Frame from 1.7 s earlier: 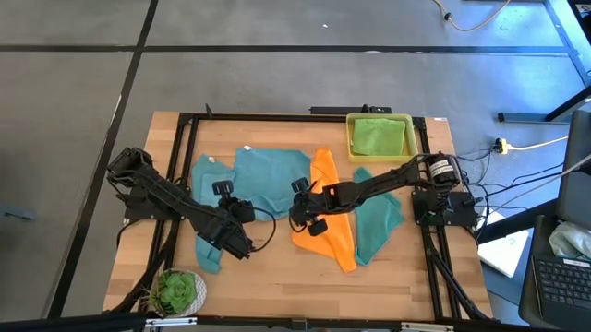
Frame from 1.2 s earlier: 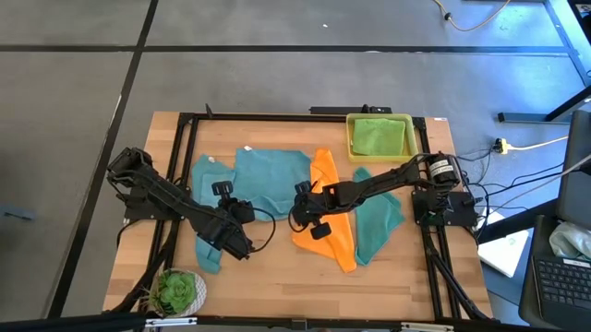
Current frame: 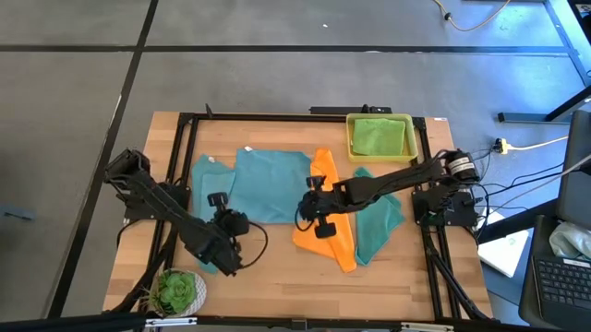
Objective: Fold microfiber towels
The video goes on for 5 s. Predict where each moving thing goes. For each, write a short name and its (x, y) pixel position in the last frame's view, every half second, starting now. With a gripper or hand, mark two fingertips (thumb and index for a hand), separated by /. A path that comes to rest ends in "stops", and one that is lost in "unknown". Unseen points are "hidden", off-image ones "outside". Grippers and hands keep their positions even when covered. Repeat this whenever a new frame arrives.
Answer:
light blue towel: (269, 185) (271, 181) (273, 177) (273, 175) (273, 174) (273, 173) (273, 173) (273, 174) (272, 177) (271, 183) (271, 189)
robot's left gripper: (238, 211)/(238, 212) (233, 175)/(233, 175) (232, 163)/(232, 163) (236, 154)/(236, 154) (238, 153)/(238, 153) (240, 156)/(240, 156) (235, 154)/(237, 161) (241, 175)/(243, 183) (239, 189)/(242, 196) (247, 214)/(250, 221) (245, 221)/(249, 229)
robot's right gripper: (305, 209)/(305, 208) (306, 170)/(306, 169) (307, 160)/(307, 159) (310, 155)/(310, 154) (309, 158)/(311, 151) (295, 168)/(297, 158) (291, 195)/(292, 186) (298, 201)/(300, 192) (308, 205)/(308, 196) (314, 195)/(314, 186) (300, 234)/(299, 223)

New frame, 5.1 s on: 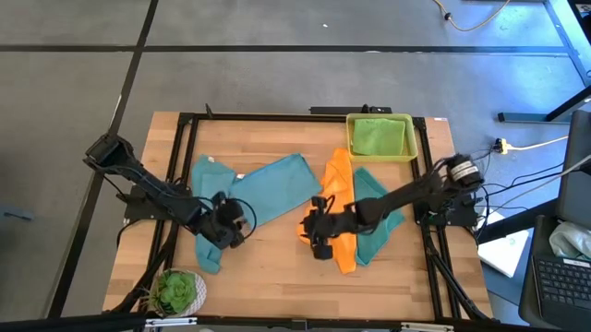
light blue towel: (271, 190) (272, 190) (276, 193) (281, 202) (282, 211) (284, 218) (284, 218) (284, 218) (283, 217) stops
orange towel: (333, 213) (339, 212) (352, 213) stops
teal green towel: (375, 214) (376, 214) (385, 208) stops
robot's left gripper: (245, 212)/(248, 220) (242, 185)/(246, 193) (246, 195)/(249, 202) (251, 222)/(253, 229) (262, 236)/(263, 245) (253, 239)/(252, 248) (251, 249)/(247, 256) (258, 250)/(253, 256) (253, 251)/(253, 251) (251, 242)/(251, 242) (242, 230)/(242, 230)
robot's right gripper: (301, 235)/(301, 224) (319, 225)/(321, 215) (344, 222)/(346, 212) (302, 250)/(301, 239) (301, 258)/(296, 250) (305, 260)/(300, 252) (305, 262)/(301, 254) (306, 262)/(302, 253) (307, 261)/(303, 252) (307, 261)/(303, 252) (299, 262)/(295, 252)

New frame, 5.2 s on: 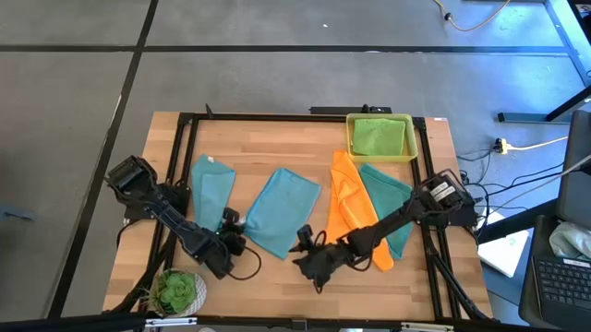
light blue towel: (281, 213) (281, 213) (280, 214) (278, 219) (277, 224) (278, 224) (278, 222) (278, 222) (279, 220) (281, 232) (283, 229)
robot's left gripper: (243, 227)/(242, 229) (243, 227)/(243, 231) (245, 232)/(244, 235) (239, 242)/(238, 245) (249, 267)/(248, 271) (250, 256)/(248, 262) (247, 255)/(246, 262) (250, 252)/(249, 260) (251, 251)/(251, 252) (260, 271)/(260, 271) (271, 237)/(271, 237)
robot's right gripper: (292, 262)/(289, 252) (291, 262)/(286, 253) (287, 258)/(283, 251) (286, 262)/(286, 261) (290, 267)/(289, 266) (276, 262)/(276, 261) (271, 250)/(271, 249) (268, 246)/(268, 245) (275, 244)/(275, 244) (295, 269)/(295, 269) (310, 234)/(310, 234)

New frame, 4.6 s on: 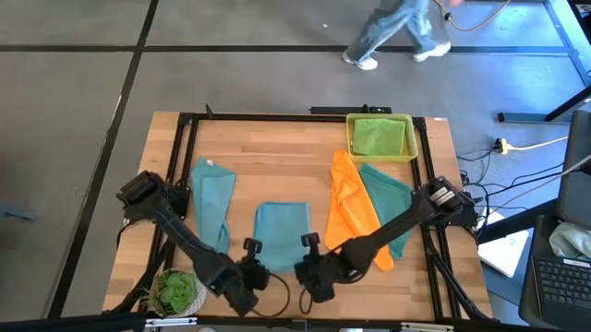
light blue towel: (282, 235) (283, 228) (285, 221) (285, 219) (285, 216) (288, 215) (289, 215) (286, 216) (285, 216) (284, 213) (281, 203)
robot's left gripper: (264, 268)/(264, 268) (272, 232)/(272, 232) (275, 220)/(275, 220) (271, 217)/(271, 217) (270, 207)/(270, 208) (270, 200)/(269, 208) (270, 204)/(269, 212) (261, 194)/(262, 202) (249, 198)/(252, 207) stops
robot's right gripper: (300, 267)/(300, 266) (312, 230)/(312, 229) (312, 214)/(312, 213) (309, 209)/(309, 208) (307, 202)/(307, 201) (307, 200)/(306, 194) (314, 190)/(315, 181) (295, 244)/(293, 232) (289, 242)/(286, 226) (292, 228)/(291, 215) (285, 225)/(284, 219)

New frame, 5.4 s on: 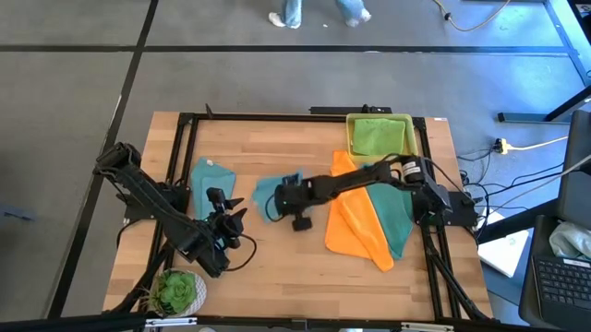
light blue towel: (280, 195) (325, 146) (355, 113) (366, 120) (375, 127) (377, 133) (377, 136) (376, 134) (373, 128) stops
human hand: outside outside (390, 329)/(398, 314) (397, 329)/(405, 312) (404, 330)/(412, 315) (408, 330)/(416, 316) outside outside outside outside outside
robot's left gripper: (244, 199)/(246, 208) (242, 204)/(245, 213) (240, 209)/(242, 218) (240, 209)/(243, 218) (250, 199)/(255, 207) (262, 191)/(265, 200) (268, 189)/(270, 198) (287, 208)/(286, 217) stops
robot's right gripper: (289, 206)/(289, 205) (324, 146)/(323, 145) (357, 105)/(357, 104) (375, 113)/(375, 112) (376, 116)/(376, 116) (377, 138)/(378, 134) (376, 133)/(382, 122) (380, 151)/(389, 142) (382, 155)/(392, 147) (384, 154)/(394, 146) (389, 152)/(392, 149)

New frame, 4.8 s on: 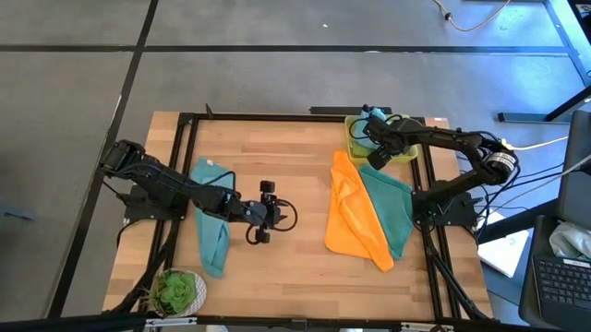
light blue towel: (372, 129) (372, 129) (370, 127) (367, 129) (365, 133) (365, 138) (365, 139) (361, 136) (358, 131) (364, 141) (372, 155)
robot's left gripper: (288, 206)/(287, 216) (289, 201)/(288, 210) (311, 169)/(311, 179) (347, 141)/(347, 150) (359, 129)/(360, 139) (360, 136)/(361, 145) (365, 144)/(367, 153) (363, 136)/(367, 145) (358, 131)/(363, 140) (361, 155)/(361, 156) (360, 159)/(359, 159)
robot's right gripper: (387, 153)/(396, 146) (390, 151)/(391, 150) (381, 135)/(381, 135) (381, 134)/(381, 134) (382, 130)/(383, 130) (382, 130)/(382, 129) (383, 127)/(383, 127) (376, 128)/(376, 127) (370, 123)/(370, 123) (385, 135)/(385, 135) (402, 156)/(402, 156)

